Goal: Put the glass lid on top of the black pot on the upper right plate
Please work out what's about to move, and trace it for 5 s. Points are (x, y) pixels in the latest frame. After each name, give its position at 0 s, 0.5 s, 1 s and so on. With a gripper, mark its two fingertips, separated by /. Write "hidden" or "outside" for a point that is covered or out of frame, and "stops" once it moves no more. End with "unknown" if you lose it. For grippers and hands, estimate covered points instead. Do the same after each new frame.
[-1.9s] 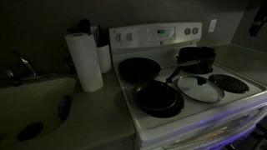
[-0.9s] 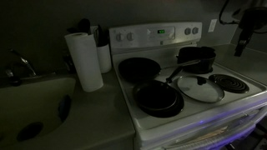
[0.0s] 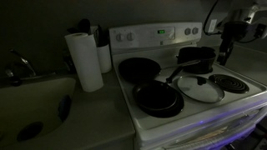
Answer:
glass lid with black knob: (201, 88) (201, 88) (201, 88) (201, 88) (201, 88) (201, 88) (201, 88) (201, 88) (200, 89) (202, 88) (208, 84)
gripper: (222, 65)/(221, 62) (200, 71)/(193, 71) (199, 74)/(187, 77) (200, 74)/(187, 77) (203, 77)/(188, 78) (208, 78)/(192, 78) (208, 82)/(194, 84) (206, 83)/(197, 85) (203, 84)/(198, 85) (204, 82)/(198, 84) (211, 79)/(205, 81)

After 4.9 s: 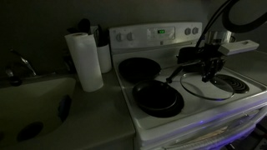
glass lid with black knob: (207, 86) (212, 74) (217, 62) (220, 52) (218, 49) (217, 50) (216, 50) (209, 50) (202, 50) (197, 52) (196, 52)
gripper: (210, 80)/(204, 81) (213, 72)/(207, 74) (219, 57)/(213, 59) (225, 44)/(219, 46) (219, 43)/(214, 44) (219, 45)/(214, 46) (219, 44)/(214, 46) (213, 45)/(208, 46) (204, 45)/(200, 46) (200, 48)/(196, 49) (200, 48)/(195, 49)

